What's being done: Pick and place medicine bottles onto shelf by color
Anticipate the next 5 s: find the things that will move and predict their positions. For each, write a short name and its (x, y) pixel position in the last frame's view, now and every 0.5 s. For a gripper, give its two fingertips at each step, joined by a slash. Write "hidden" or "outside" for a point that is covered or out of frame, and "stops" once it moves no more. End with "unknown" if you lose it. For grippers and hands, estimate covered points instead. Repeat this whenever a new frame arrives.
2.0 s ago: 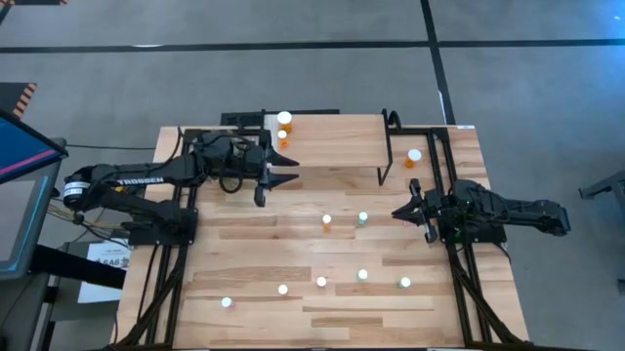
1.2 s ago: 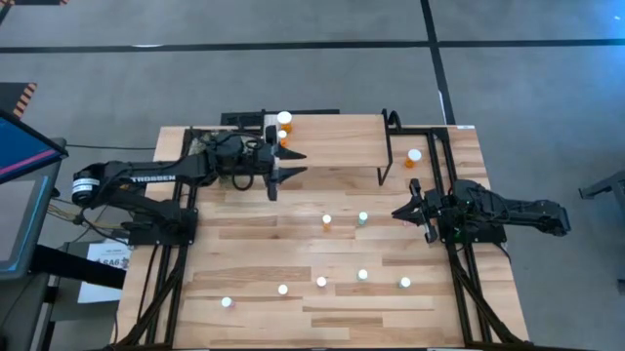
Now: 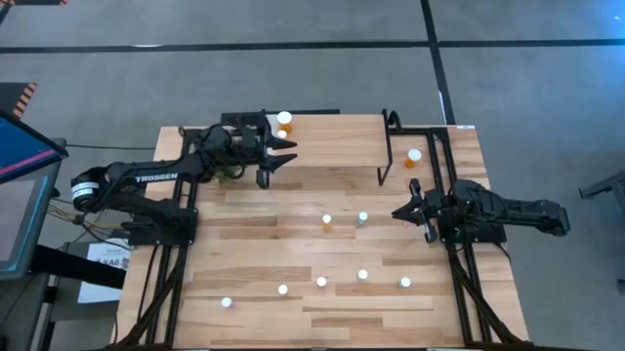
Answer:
robot's left gripper: (296, 144)/(296, 153) (291, 147)/(291, 156) (291, 149)/(290, 159) (292, 154)/(291, 163) (293, 154)/(293, 163) (293, 154)/(293, 163) (258, 140)/(259, 149) (239, 149)/(240, 157) (228, 155)/(230, 164) (230, 159)/(232, 167) (239, 176)/(240, 183)
robot's right gripper: (393, 216)/(392, 213) (392, 207)/(392, 204) (406, 185)/(406, 182) (398, 178)/(399, 175) (400, 180)/(400, 177) (393, 194)/(394, 191) (377, 207)/(377, 203) (374, 210)/(375, 207) (368, 218)/(370, 209) (363, 223)/(365, 210) (360, 225)/(363, 212)

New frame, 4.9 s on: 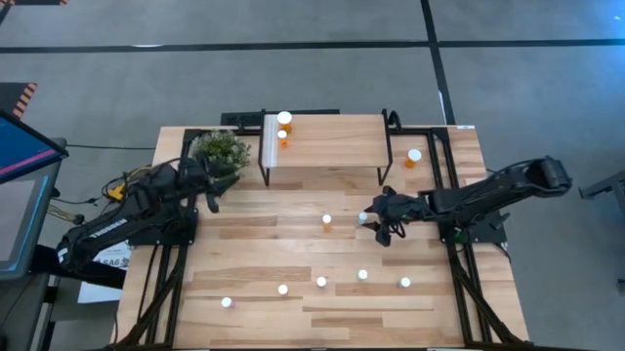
teal bottle with white cap: (361, 219) (361, 219) (361, 219) (362, 219) (358, 214) (347, 198) (336, 156) (326, 113) (317, 118) (312, 125) (313, 125)
robot's left gripper: (238, 170)/(240, 178) (236, 189)/(238, 195) stops
robot's right gripper: (361, 225)/(364, 212) (358, 221)/(362, 208) (357, 220)/(361, 207) (358, 220)/(361, 208) (358, 218)/(360, 212) (341, 195)/(343, 188) (339, 135)/(342, 127) (324, 114)/(327, 107) (313, 118)/(316, 112) (310, 124)/(312, 116) (312, 120)/(316, 109)

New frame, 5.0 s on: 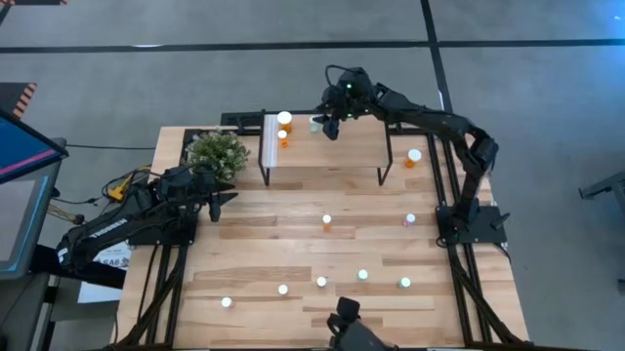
robot's right gripper: (312, 120)/(316, 109) (346, 130)/(350, 119) (377, 182)/(381, 171) (393, 208)/(399, 198) (402, 214)/(410, 205) (402, 214)/(410, 205) (407, 213)/(416, 204) (407, 218)/(415, 209) stops

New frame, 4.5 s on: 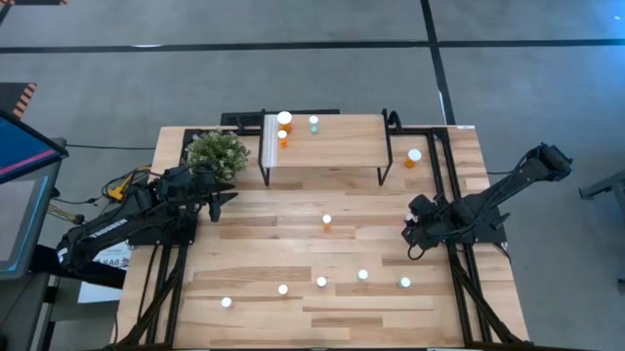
pink bottle with white cap: (409, 220) (406, 218) (404, 215) (396, 206) (368, 173) (340, 139) (340, 123) stops
robot's right gripper: (405, 221)/(414, 212) (407, 219)/(413, 213) (406, 218)/(411, 214) (392, 206)/(397, 201) (363, 169)/(367, 163) (343, 138)/(346, 132) (338, 119)/(341, 113) (336, 121)/(340, 115) (337, 123)/(341, 115) (340, 119)/(345, 109) (363, 133)/(369, 123)

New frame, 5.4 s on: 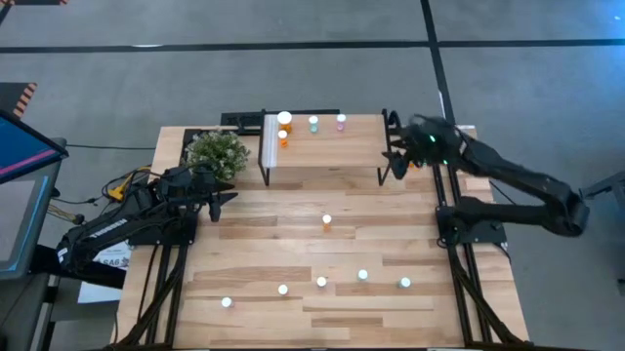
robot's right gripper: (381, 154)/(389, 144) (382, 162)/(389, 153) (381, 161)/(388, 153) (385, 158)/(393, 151) (379, 159)/(386, 151) (380, 157)/(386, 149) (375, 184)/(378, 174) (372, 180)/(376, 170) (369, 180)/(373, 170) (370, 200)/(373, 190) (372, 204)/(376, 195)

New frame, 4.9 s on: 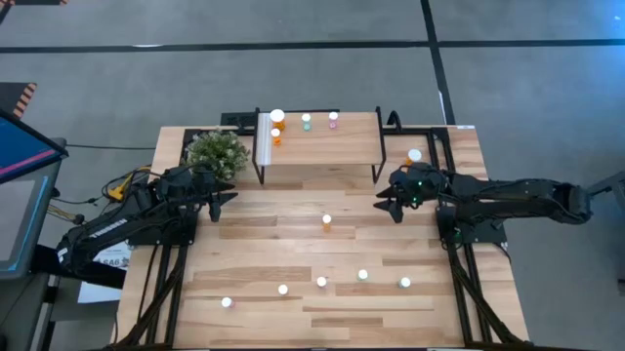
robot's right gripper: (372, 205)/(376, 196) (382, 208)/(387, 200) (388, 209)/(395, 201) (385, 203)/(393, 196) (407, 164)/(420, 159) (411, 152)/(423, 151) (410, 153)/(423, 151) (407, 153)/(422, 151) (401, 157)/(422, 155) (400, 158)/(418, 157) (404, 157)/(416, 156)

